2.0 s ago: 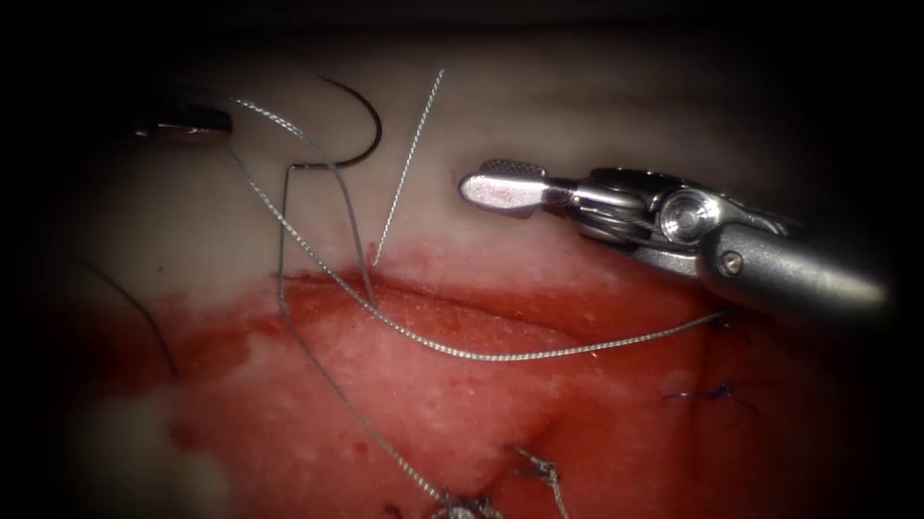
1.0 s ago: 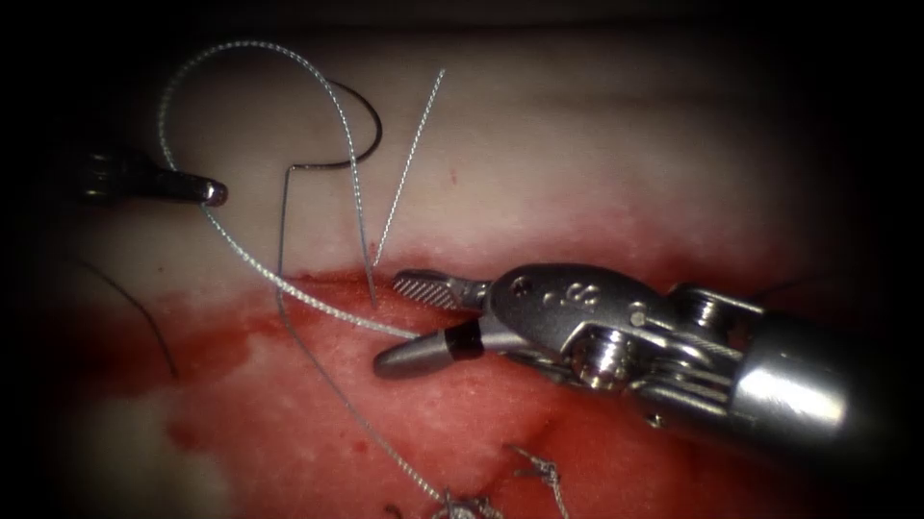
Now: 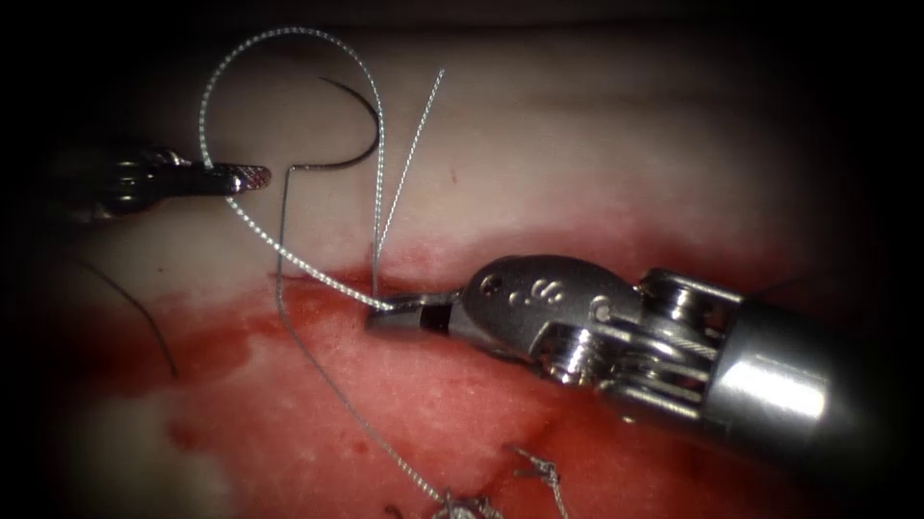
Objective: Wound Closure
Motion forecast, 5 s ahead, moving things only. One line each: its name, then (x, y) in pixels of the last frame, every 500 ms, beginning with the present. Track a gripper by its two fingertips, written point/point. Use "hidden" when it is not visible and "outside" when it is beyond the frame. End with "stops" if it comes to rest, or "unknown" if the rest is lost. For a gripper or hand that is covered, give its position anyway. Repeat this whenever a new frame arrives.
pale green braided suture thread: (361, 195) (395, 174) (401, 170) (399, 171) (397, 172) (395, 173) (384, 187) (371, 205) (361, 222) (367, 239) (383, 264)
left gripper: (269, 173)/(269, 182) (335, 222)/(330, 238) (375, 210)/(356, 263) (379, 212)/(363, 261) (377, 222)/(366, 254) (374, 232)/(370, 247) (335, 239)/(331, 252) (287, 246)/(281, 260) (252, 245)/(245, 260) (274, 240)/(271, 250) (306, 327)/(301, 338)
right gripper: (371, 307)/(367, 321) (402, 255)/(397, 271) (387, 251)/(382, 268) (383, 244)/(371, 278) (385, 234)/(364, 288) (388, 224)/(357, 298) (357, 230)/(334, 289) (317, 240)/(307, 275) (278, 247)/(278, 262) (239, 224)/(241, 238) (212, 143)/(213, 156)

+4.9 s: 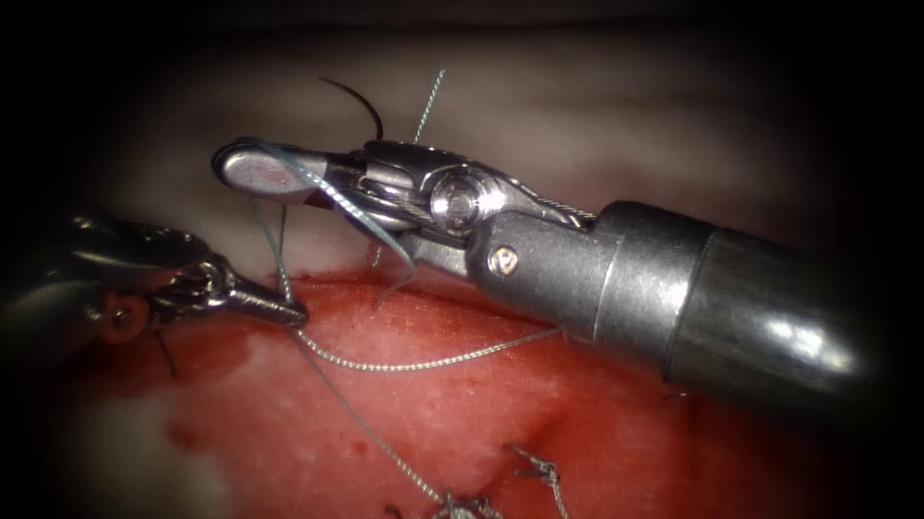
pale green braided suture thread: (381, 259) (386, 277) (380, 273) (368, 257) (359, 250) (326, 227) (338, 250) (370, 296) (374, 330) (345, 332) (314, 271)
left gripper: (306, 311)/(302, 321) (296, 373)/(290, 387) (251, 354)/(244, 369) (223, 281)/(216, 299) (191, 250)/(186, 266) (152, 253)/(148, 265) (177, 267)/(173, 278) (239, 341)/(234, 351) (243, 435)/(236, 446) (135, 449)/(126, 461) (48, 362)/(43, 373)
right gripper: (215, 156)/(217, 169) (208, 125)/(209, 139) (240, 215)/(239, 229) (253, 277)/(253, 291) (260, 300)/(262, 315) (264, 304)/(268, 319) (248, 301)/(252, 314) (205, 199)/(207, 213) (179, 129)/(179, 142) (189, 197)/(189, 212) (207, 261)/(210, 277)

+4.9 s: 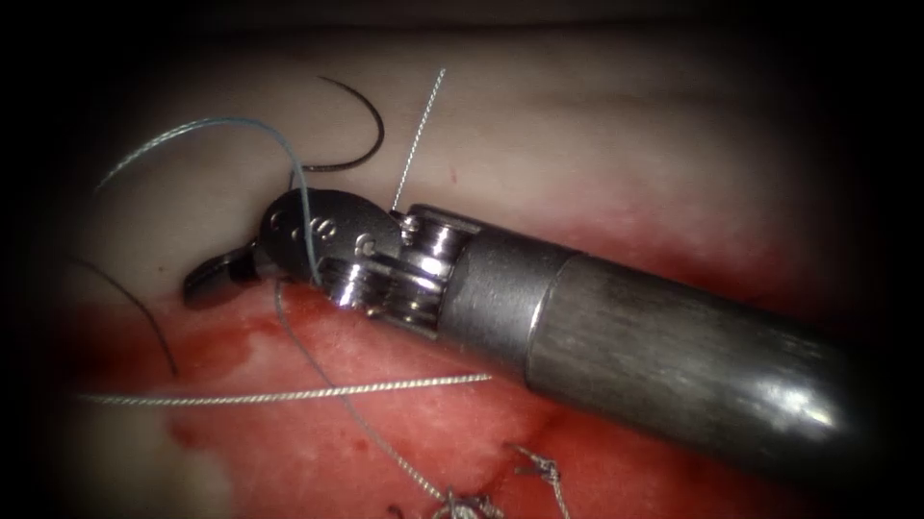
pale green braided suture thread: (310, 274) (328, 258) (346, 224) (373, 213) (386, 266) (385, 294) (377, 298) (370, 302) (350, 273) (326, 235) (332, 274)
left gripper: (36, 363)/(32, 375) (96, 356)/(90, 368) (129, 234)/(124, 246) (222, 186)/(215, 198) (280, 328)/(271, 340) (274, 392)/(265, 407) (241, 389)/(229, 407) (207, 387)/(193, 407) outside outside (43, 242)/(40, 254)
right gripper: (185, 283)/(188, 298) (298, 174)/(298, 191) (325, 168)/(326, 186) (278, 203)/(283, 219) (216, 130)/(217, 145) (193, 122)/(192, 137) (196, 172)/(197, 187) (200, 222)/(201, 238) (273, 178)/(273, 194) (362, 111)/(361, 127) (377, 117)/(374, 134)

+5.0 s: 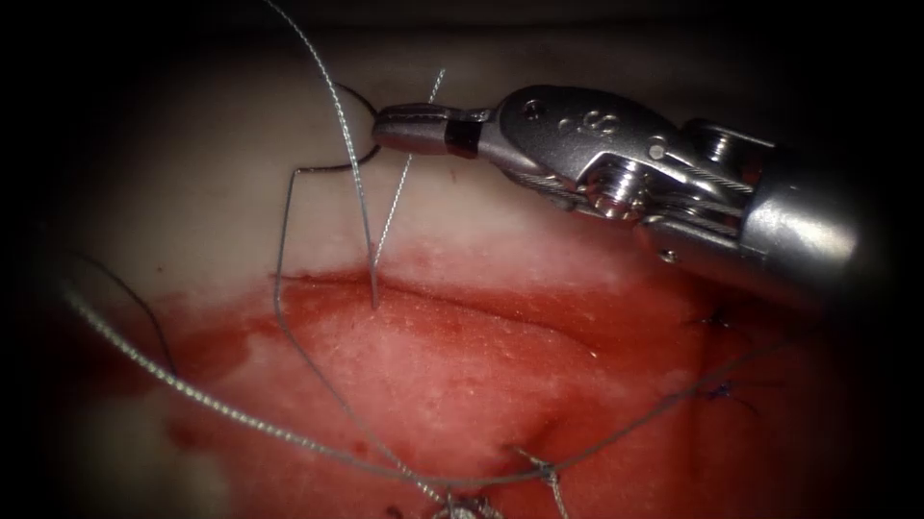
pale green braided suture thread: (332, 274) (381, 259) (379, 231) (374, 212) (368, 210) (367, 210) (365, 209) (445, 189) (468, 182) (473, 179) (466, 173)
left gripper: (43, 242)/(40, 254) (243, 268)/(240, 284) (243, 211)/(240, 224) (237, 177)/(234, 187) (229, 178)/(226, 186) (228, 179)/(226, 188) (227, 180)/(225, 189) (224, 135)/(221, 192) (229, 128)/(226, 179) (236, 132)/(233, 160) (266, 138)/(264, 148)
right gripper: (377, 117)/(374, 134) (410, 92)/(407, 110) (408, 167)/(412, 211) (406, 251)/(415, 318) (405, 312)/(415, 381) (406, 322)/(413, 366) (407, 331)/(410, 352) (458, 259)/(461, 272) (509, 233)/(511, 245) (557, 223)/(559, 235) (588, 212)/(589, 226)

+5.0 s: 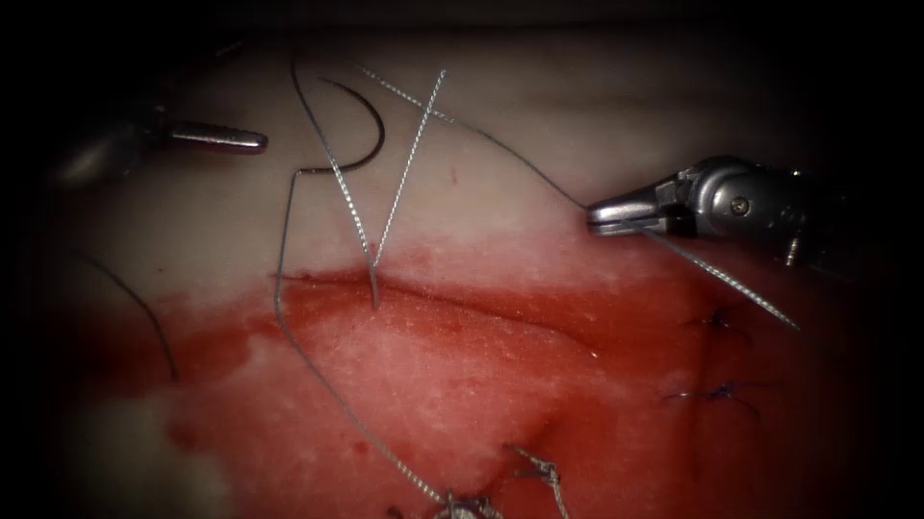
pale green braided suture thread: (466, 173) (476, 151) (479, 156) (474, 157) (469, 158) (461, 164) (461, 156) (470, 169) (479, 190) (479, 176) (474, 176)
left gripper: (266, 138)/(264, 148) (257, 101)/(256, 108) outside outside outside (312, 28)/(313, 38) (289, 44)/(290, 56) (320, 88)/(320, 103) (364, 141)/(362, 160) (362, 151)/(357, 172) (364, 156)/(358, 176)
right gripper: (588, 212)/(589, 226) (644, 169)/(644, 185) (653, 186)/(654, 200) (646, 196)/(648, 211) (640, 206)/(642, 222) (635, 214)/(637, 232) (602, 135)/(632, 102) (611, 107)/(613, 100) (631, 94)/(591, 134) (658, 1)/(601, 68) (530, 84)/(524, 190)

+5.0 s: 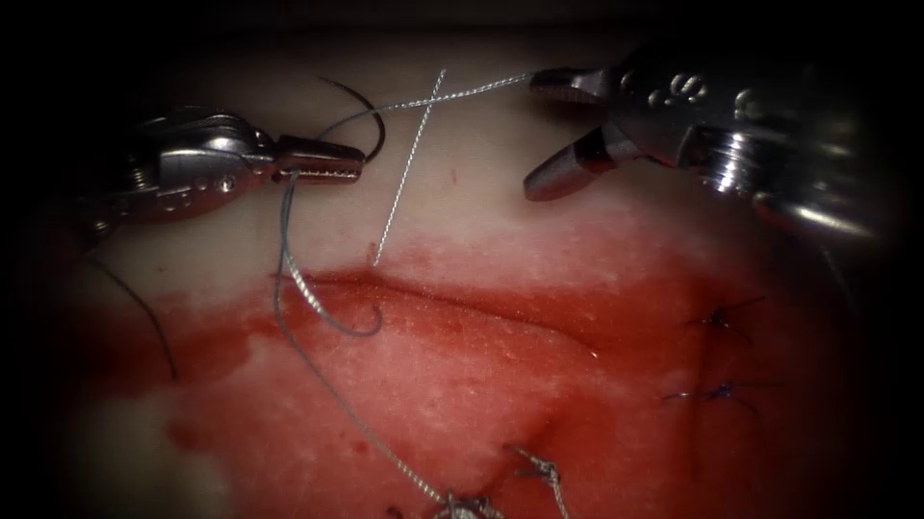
pale green braided suture thread: (474, 176) (474, 176) (474, 178) (474, 180) (474, 182) (474, 182) (470, 162) (462, 165) (453, 174) (444, 182) (439, 191)
left gripper: (364, 156)/(358, 176) (364, 157)/(358, 178) (363, 156)/(357, 178) (361, 155)/(356, 176) (362, 155)/(356, 176) (364, 156)/(358, 177) (343, 72)/(323, 209) (335, 43)/(333, 208) (331, 29)/(354, 200) (335, 18)/(367, 188) (351, 39)/(364, 146)
right gripper: (530, 84)/(524, 190) (542, 64)/(539, 104) (545, 54)/(537, 90) (540, 50)/(523, 126) (543, 53)/(525, 138) (550, 59)/(536, 134) (540, 77)/(536, 104) (524, 87)/(522, 104) (506, 94)/(504, 111) (483, 103)/(481, 121) (465, 110)/(463, 129)

